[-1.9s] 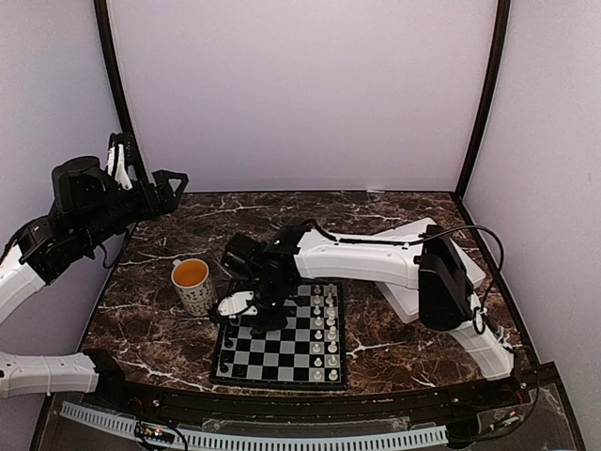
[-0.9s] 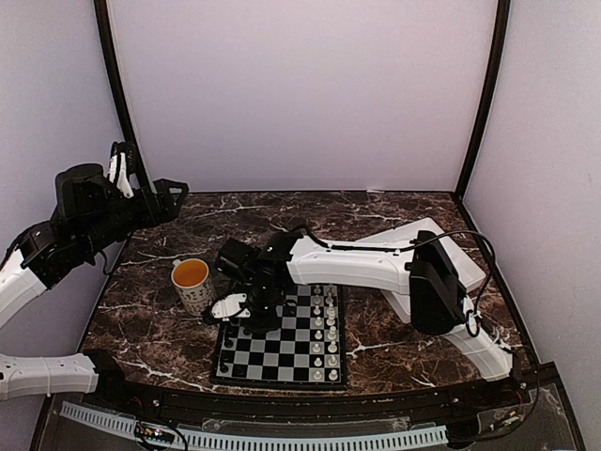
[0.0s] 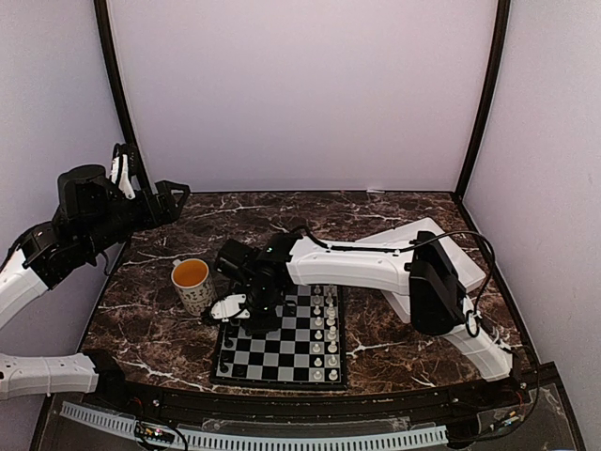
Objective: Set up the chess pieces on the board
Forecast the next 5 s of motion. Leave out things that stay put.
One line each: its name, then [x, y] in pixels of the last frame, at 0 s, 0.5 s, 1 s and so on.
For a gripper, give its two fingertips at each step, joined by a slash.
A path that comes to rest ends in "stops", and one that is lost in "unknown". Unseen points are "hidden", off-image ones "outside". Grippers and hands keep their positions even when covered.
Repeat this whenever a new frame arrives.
black chess piece: hidden hidden hidden hidden [422, 243] [422, 243] [422, 243] [422, 246] [422, 247] [408, 221] [391, 215]
robot's left gripper: [156, 197]/[188, 189] [156, 198]/[189, 189] [158, 198]/[190, 190] [198, 186]/[232, 185] [256, 177]/[278, 175] [266, 177]/[289, 176] [257, 181]/[280, 179] [256, 182]/[278, 179] [257, 179]/[279, 175] [275, 166]/[294, 164] [330, 206]/[347, 225]
robot's right gripper: [250, 333]/[249, 329] [248, 332]/[247, 328] [247, 334]/[246, 326] [278, 286]/[275, 273] [394, 212]/[397, 207] [415, 238]/[419, 233] [418, 244]/[424, 238] [421, 253]/[428, 247] [421, 249]/[424, 246] [408, 219]/[411, 217] [385, 240]/[386, 243]

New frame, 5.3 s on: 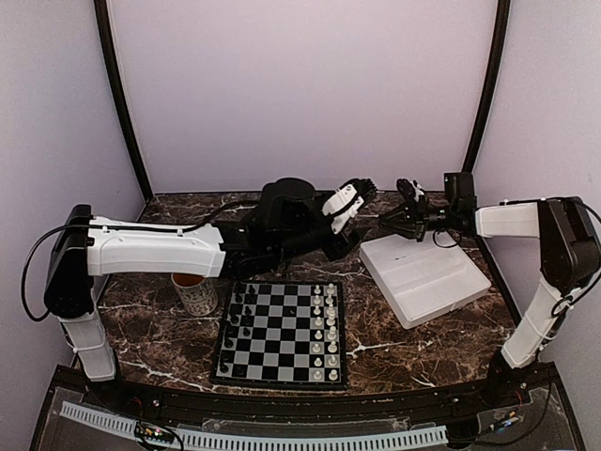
black chess piece: [379, 222] [381, 219] [382, 216] [384, 214] [386, 211] [363, 209] [306, 239] [245, 288] [236, 296] [235, 301] [235, 307]
robot's left gripper: [351, 203]/[368, 227] [363, 206]/[380, 227] [377, 202]/[389, 216] [378, 205]/[389, 217] [384, 207]/[387, 211] [370, 211]/[373, 214] [312, 237]/[315, 240] [246, 288]/[250, 290] [235, 297]/[239, 299] [230, 304]/[235, 306] [232, 305]/[237, 307]
robot's right gripper: [381, 221]/[380, 224] [382, 213]/[381, 218] [384, 210]/[383, 215] [384, 208]/[383, 213] [386, 205]/[385, 211] [416, 192]/[413, 206] [420, 200]/[421, 208] [419, 204]/[421, 211] stops

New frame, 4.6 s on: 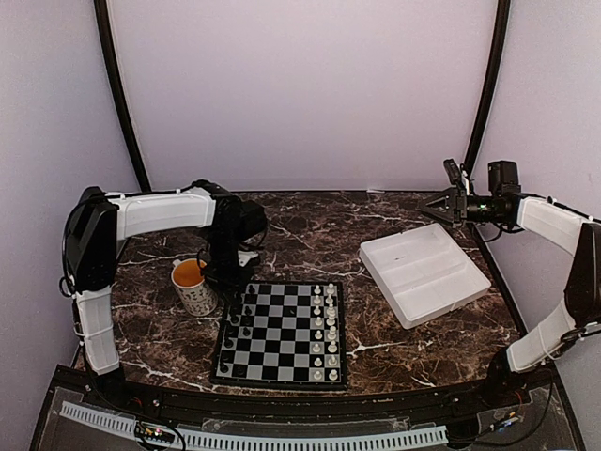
black chess piece: [399, 258] [399, 258] [399, 258] [399, 258] [399, 258] [399, 258] [400, 260] [403, 269] [404, 275] stops
white plastic tray: [424, 273] [424, 273] [424, 273] [424, 273] [424, 273] [424, 274] [425, 275] [427, 282] [429, 286] stops
robot's left gripper: [231, 304]/[236, 306] [231, 306]/[237, 308] [228, 306]/[238, 310] [242, 251]/[254, 256] [271, 188]/[290, 191] [259, 171]/[283, 170] [258, 175]/[279, 172] stops
robot's right gripper: [420, 205]/[422, 211] [420, 206]/[422, 212] [420, 206]/[422, 213] [421, 192]/[429, 192] [425, 239]/[431, 234] [411, 249]/[417, 242] [396, 261]/[401, 255] [385, 277]/[385, 270] [396, 261]/[397, 253] [403, 273]/[405, 264] [409, 288]/[415, 267]

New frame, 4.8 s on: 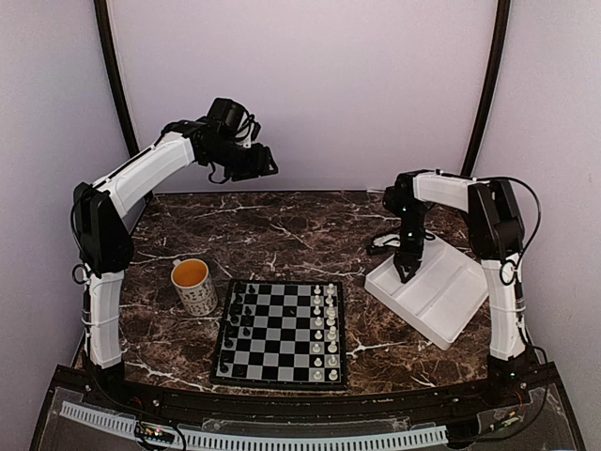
black chess piece: [406, 277] [407, 277] [406, 277] [401, 277] [399, 275] [396, 257] [386, 244] [378, 245] stops
robot's left gripper: [258, 175]/[277, 171] [257, 183]/[275, 180] [251, 178]/[269, 174] [256, 167]/[273, 163] [281, 182]/[297, 182] [314, 205]/[326, 206] [354, 236]/[361, 235] [368, 236]/[373, 234] [371, 239]/[374, 237] stops
robot's right gripper: [406, 283]/[409, 271] [412, 288]/[419, 266] [415, 279]/[418, 270] [412, 283]/[413, 278] [412, 285]/[413, 283] [401, 255]/[402, 254] [390, 249]/[391, 247] [383, 256]/[383, 254] stops

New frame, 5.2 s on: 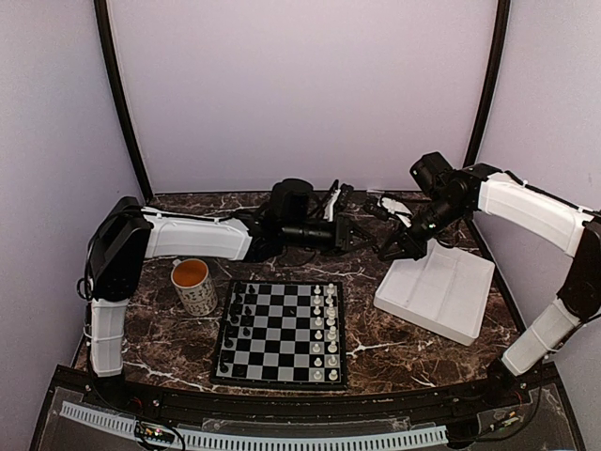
black chess piece: [374, 246] [332, 251] [247, 317] [226, 347] [226, 355] stops
robot's left gripper: [373, 243]/[375, 243] [331, 246]/[334, 246] [251, 310]/[254, 312] [240, 331]/[243, 333] [243, 337]/[246, 339] [247, 339]/[250, 341] [247, 338]/[251, 341] [245, 339]/[248, 341] [241, 339]/[247, 344] [253, 313]/[263, 321] [304, 266]/[317, 269]
robot's right gripper: [380, 258]/[380, 256] [385, 278]/[385, 276] [383, 276]/[384, 274] [383, 274]/[383, 272] [383, 274]/[383, 272] [383, 275]/[383, 272] [383, 275]/[383, 272] [383, 275]/[383, 272] [383, 275]/[383, 272] [383, 273]/[383, 271] [360, 263]/[360, 260]

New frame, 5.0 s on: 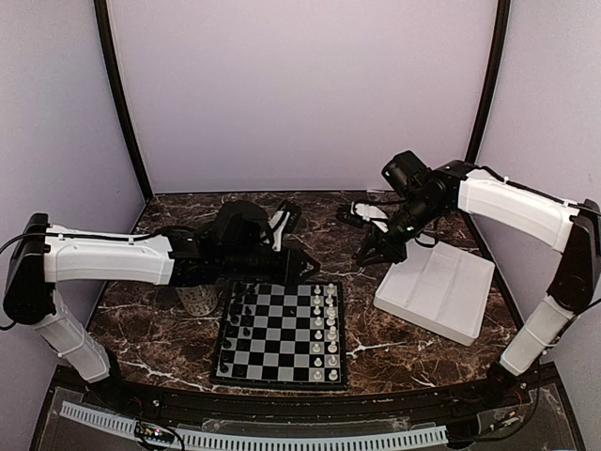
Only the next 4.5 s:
robot's left gripper: [306, 265]/[319, 267] [333, 265]/[342, 263] [341, 267]/[346, 264] [344, 266]/[347, 264] [337, 252]/[339, 250] [336, 222]/[338, 221] [337, 213]/[339, 213] [342, 217]/[344, 216] stops
robot's right gripper: [358, 264]/[359, 261] [349, 268]/[349, 265] [348, 270]/[348, 267] [349, 272]/[349, 267] [377, 235]/[389, 199] [376, 209]/[378, 212] [370, 210]/[365, 218] [357, 214]/[353, 221] [354, 215]/[352, 220] [352, 217]/[352, 218]

